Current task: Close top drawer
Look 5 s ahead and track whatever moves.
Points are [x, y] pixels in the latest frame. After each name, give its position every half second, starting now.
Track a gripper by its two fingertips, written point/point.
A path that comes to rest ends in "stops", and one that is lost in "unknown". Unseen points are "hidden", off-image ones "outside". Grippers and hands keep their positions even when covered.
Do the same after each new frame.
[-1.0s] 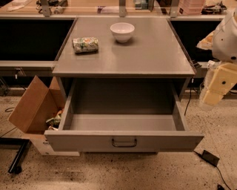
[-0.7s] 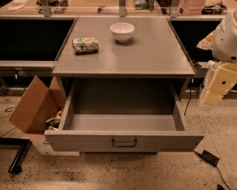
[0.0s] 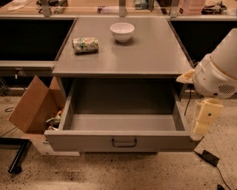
grey drawer with black handle: [124, 116] [124, 116] [124, 116] [124, 116] [124, 116] [124, 116] [124, 115] [123, 113] [124, 111] [124, 111] [124, 108]
robot gripper with yellow fingers: [177, 80]/[196, 138] [170, 104]/[189, 152] [166, 132]/[175, 156] [165, 141]/[171, 155] [165, 151]/[167, 154] [161, 154]/[164, 158] [160, 152]/[162, 156] [160, 150]/[162, 154] [160, 150]/[163, 154] [158, 146]/[165, 159] [157, 132]/[174, 161]

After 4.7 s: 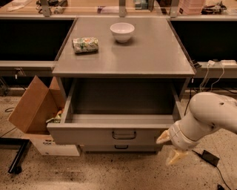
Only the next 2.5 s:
grey drawer with black handle: [124, 111] [123, 106] [123, 102] [123, 98] [123, 95] [123, 95]
robot gripper with yellow fingers: [157, 142]/[167, 164] [157, 127]/[177, 160] [158, 119]/[176, 147] [160, 114]/[169, 130] [161, 109]/[162, 112] [161, 109]/[162, 112]

